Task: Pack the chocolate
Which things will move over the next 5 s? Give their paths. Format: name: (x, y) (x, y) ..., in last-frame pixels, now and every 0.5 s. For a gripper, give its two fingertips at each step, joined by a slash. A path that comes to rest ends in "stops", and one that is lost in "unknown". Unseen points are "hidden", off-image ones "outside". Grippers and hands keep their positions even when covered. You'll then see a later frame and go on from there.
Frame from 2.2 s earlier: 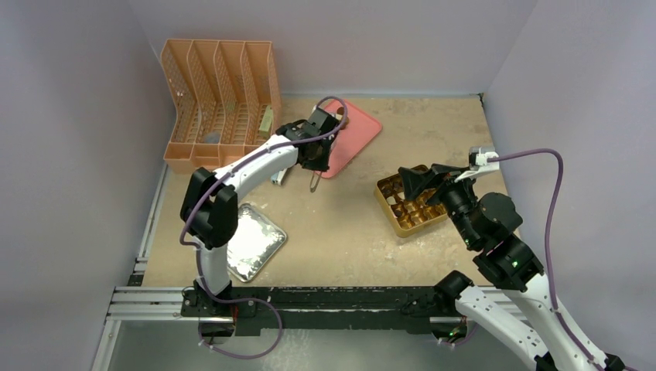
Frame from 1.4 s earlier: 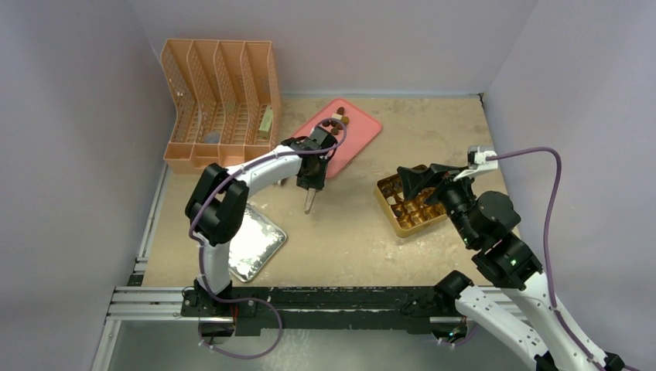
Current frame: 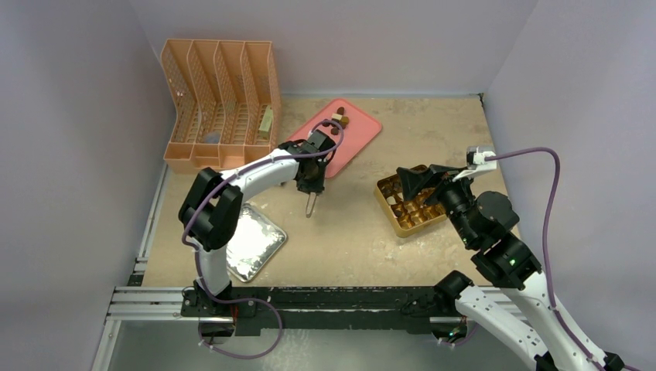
pink-tipped metal tongs: (315, 187) (318, 177) (343, 176) (370, 205) (382, 222) (379, 216) (365, 194) (338, 171) (321, 167) stops
small chocolate piece: hidden hidden (357, 145) (392, 177) (406, 200) (409, 205) stops
robot's left gripper: (313, 192)/(318, 193) (314, 184)/(319, 184) (339, 185)/(343, 186) (370, 217)/(374, 219) (378, 229)/(383, 231) (378, 226)/(384, 229) (362, 204)/(370, 207) (328, 173)/(336, 174) (315, 172)/(323, 174) stops

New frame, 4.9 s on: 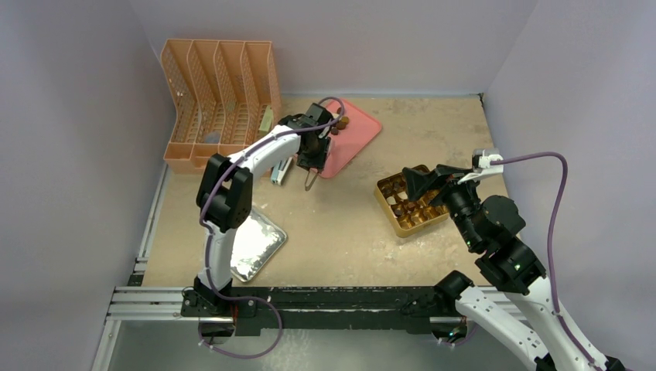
pink-tipped metal tongs: (318, 166) (317, 168) (323, 160) (348, 172) (376, 191) (391, 211) (400, 217) (403, 219) (402, 216) (387, 201) (342, 171)
white chocolate piece: (328, 149) (328, 149) (335, 137) (364, 148) (396, 168) (408, 190) (425, 196) (426, 198) (425, 200) stops
robot's left gripper: (312, 170)/(320, 171) (311, 172)/(318, 173) (317, 164)/(323, 165) (338, 173)/(344, 174) (369, 197)/(374, 199) (390, 213)/(395, 215) (392, 221)/(398, 224) (393, 224)/(401, 227) (393, 222)/(401, 225) (385, 204)/(393, 206) (340, 177)/(347, 178)

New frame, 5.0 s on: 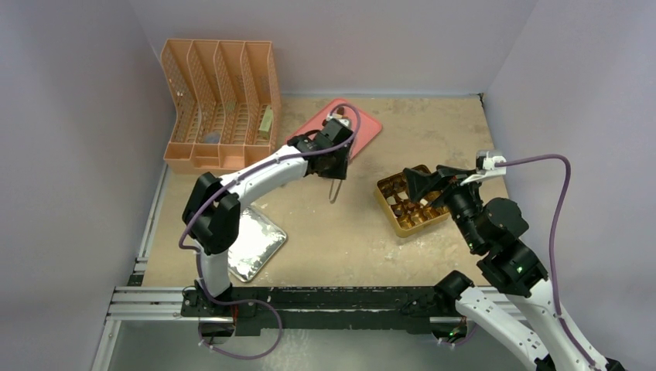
pink-tipped metal tongs: (339, 169) (324, 155) (329, 153) (328, 152) (328, 152) (328, 150) (345, 153) (378, 172) (394, 192) (410, 212) (413, 214)
dark chocolate piece: hidden (334, 132) hidden hidden hidden hidden (355, 127) (395, 145) (413, 168) (430, 192) hidden
robot's left gripper: (337, 176)/(345, 177) (318, 161)/(326, 162) (324, 158)/(332, 159) (323, 156)/(331, 157) (323, 158)/(329, 158) (323, 154)/(328, 154) (339, 159)/(345, 159) (372, 179)/(378, 181) (399, 198)/(404, 199) (404, 216)/(410, 218) (409, 220)/(415, 222)

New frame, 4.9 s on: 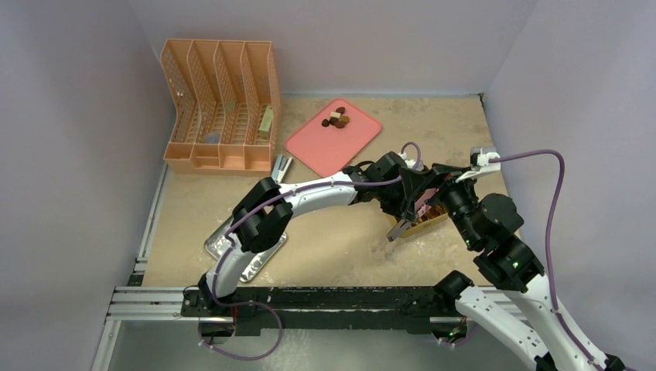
pink-tipped metal tongs: (413, 214) (414, 213) (402, 204) (387, 193) (360, 191) (346, 200) (342, 203) (341, 200) (337, 182) (337, 178) (342, 178)
robot's left gripper: (409, 219)/(415, 222) (410, 218)/(416, 221) (403, 210)/(410, 212) (382, 198)/(389, 200) (356, 193)/(362, 194) (343, 201)/(350, 203) (337, 201)/(346, 204) (336, 203)/(342, 205) (330, 182)/(337, 184) (334, 178)/(341, 181) (337, 183)/(344, 186)
robot's right gripper: (401, 166)/(431, 163) (401, 166)/(431, 163) (401, 166)/(431, 163) (400, 166)/(430, 163) (399, 166)/(428, 163) (399, 166)/(428, 163) (399, 166)/(428, 163) (397, 167)/(426, 163) (386, 166)/(412, 166) (372, 159)/(375, 159) (348, 158)/(349, 158)

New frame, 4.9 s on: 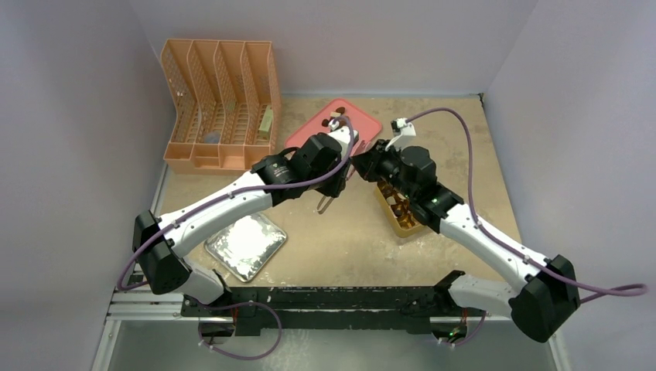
pink-tipped metal tongs: (342, 178) (340, 174) (329, 160) (327, 144) (331, 133) (332, 132) (332, 134) (331, 137) (339, 140) (369, 160) (400, 187)
brown chocolate piece: hidden hidden (340, 125) (340, 125) (340, 125) (340, 124) (339, 123) (339, 122) (351, 126) (378, 138) hidden
robot's left gripper: (337, 182)/(344, 186) (335, 178)/(342, 181) (331, 171)/(338, 173) (321, 150)/(328, 150) (325, 140)/(331, 140) (325, 139)/(333, 139) (327, 137)/(333, 137) (324, 140)/(329, 140) (330, 141)/(335, 141) (369, 163)/(373, 164) (399, 191)/(403, 192)
robot's right gripper: (351, 158)/(352, 158) (346, 161)/(348, 161) (348, 163)/(359, 162) (376, 159)/(401, 156) (387, 163)/(414, 160) (389, 163)/(416, 160) (389, 165)/(416, 161) (389, 165)/(416, 161) (389, 165)/(416, 162) (396, 164)/(423, 160) (397, 164)/(424, 160)

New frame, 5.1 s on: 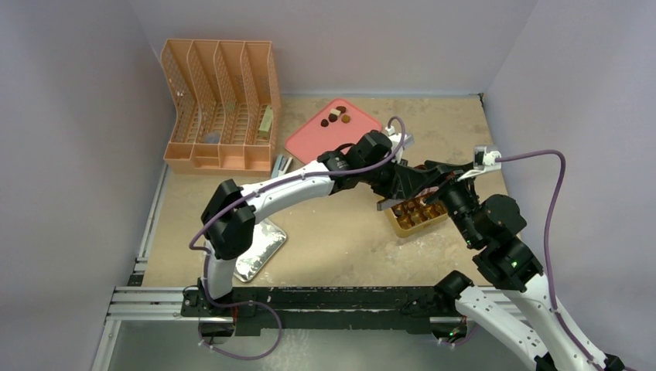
pink-tipped metal tongs: (409, 195) (415, 211) (415, 214) (415, 214) (392, 190) (369, 165) (335, 144) (325, 133) (320, 130) stops
robot's left gripper: (404, 196)/(409, 198) (412, 212)/(416, 214) (409, 215)/(415, 217) (409, 214)/(416, 217) (404, 198)/(410, 200) (365, 168)/(372, 169) (318, 140)/(326, 139) (313, 133)/(321, 133) (315, 136)/(323, 135) (314, 134)/(322, 134) (313, 138)/(319, 138)

